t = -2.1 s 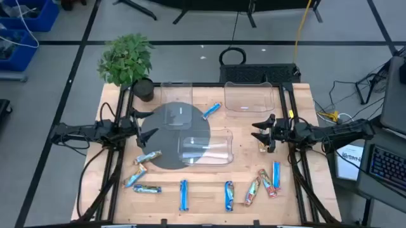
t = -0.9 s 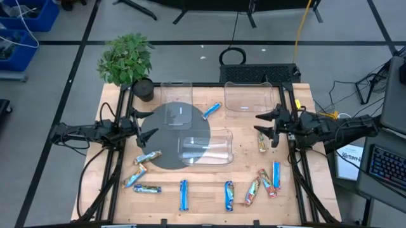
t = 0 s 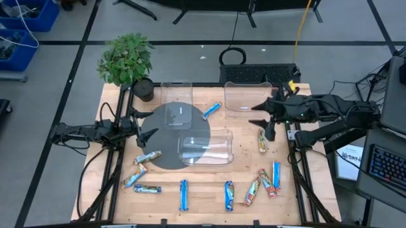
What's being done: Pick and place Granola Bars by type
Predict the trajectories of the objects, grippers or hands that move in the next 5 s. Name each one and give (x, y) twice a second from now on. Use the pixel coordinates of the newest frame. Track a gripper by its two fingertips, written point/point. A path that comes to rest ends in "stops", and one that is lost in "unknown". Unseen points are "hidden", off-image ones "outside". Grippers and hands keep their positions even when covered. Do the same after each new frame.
robot's right gripper: (248, 120)/(251, 108) (252, 149)/(248, 137) (255, 178)/(247, 168) (266, 182)/(257, 174) (261, 186)/(253, 179) (260, 187)/(251, 180) (260, 191)/(249, 182) (260, 193)/(249, 184) (259, 193)/(249, 186) (253, 190)/(253, 189) (253, 192)/(253, 192)

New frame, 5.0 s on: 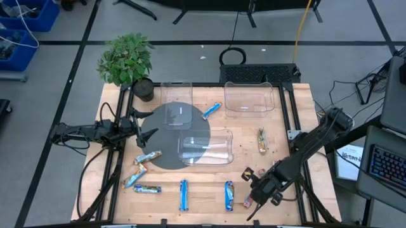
red-ended granola bar: (252, 194) (247, 194) (233, 177) (226, 122) (239, 66) (255, 35) (257, 45) hidden hidden hidden hidden
robot's right gripper: (253, 192)/(253, 192) (246, 191)/(246, 191) (232, 172)/(232, 172) (227, 117)/(227, 117) (241, 64)/(241, 63) (259, 38)/(259, 38) (260, 58)/(260, 58) (257, 77)/(257, 77) (257, 96)/(257, 96) (262, 99)/(262, 99) (261, 102)/(261, 102)

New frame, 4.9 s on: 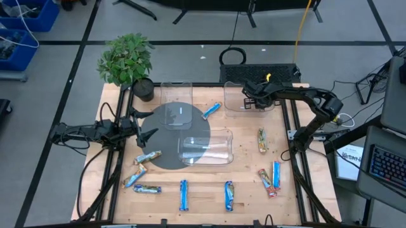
clear plastic bin: (249, 99) (248, 98) (247, 96) (246, 95) (245, 93) (244, 93) (242, 93) (240, 93) stops
robot's right gripper: (261, 102)/(261, 102) (258, 102)/(260, 102) (253, 102)/(261, 101) (252, 101)/(259, 100) (249, 99)/(257, 98) (252, 98)/(253, 98) (246, 96)/(250, 95) (241, 94)/(250, 93) (241, 88)/(249, 86) (241, 79)/(247, 77) (247, 84)/(251, 77)

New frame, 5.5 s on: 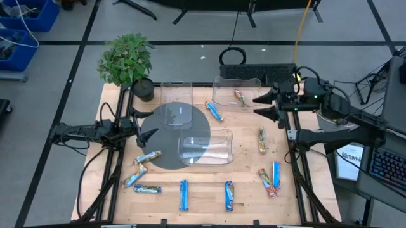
robot's right gripper: (253, 108)/(253, 99) (243, 130)/(243, 122) (228, 150)/(229, 144) (225, 164)/(225, 154) (238, 173)/(243, 163) (253, 164)/(263, 157) (257, 175)/(267, 169) (258, 178)/(268, 173) (258, 181)/(270, 175) (259, 181)/(270, 175) (258, 180)/(266, 175)

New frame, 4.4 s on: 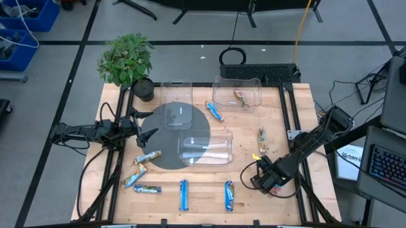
red-ended granola bar: (267, 183) (267, 183) (266, 182) (265, 177) hidden hidden (248, 73) (256, 37) (240, 35) (237, 56) (236, 74)
robot's right gripper: (260, 180)/(270, 175) (258, 179)/(267, 174) (260, 178)/(262, 178) (257, 172)/(257, 171) (243, 138)/(243, 138) (233, 112)/(233, 112) (250, 61)/(251, 61) (256, 32)/(257, 32) (239, 27)/(239, 27) (234, 42)/(234, 42) (233, 63)/(233, 63)

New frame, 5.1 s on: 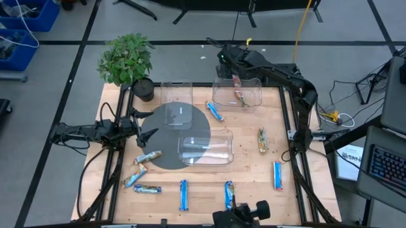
red-ended granola bar: (235, 77) (236, 91) (235, 96) (234, 99) stops
robot's right gripper: (233, 67)/(234, 66) (234, 83)/(234, 83) (233, 87)/(233, 87) (233, 94)/(233, 94) (232, 94)/(235, 93) (228, 95)/(235, 92) (226, 92)/(235, 89) (229, 68)/(239, 64) (238, 64)/(250, 59) (241, 91)/(248, 80) (260, 124)/(255, 112)

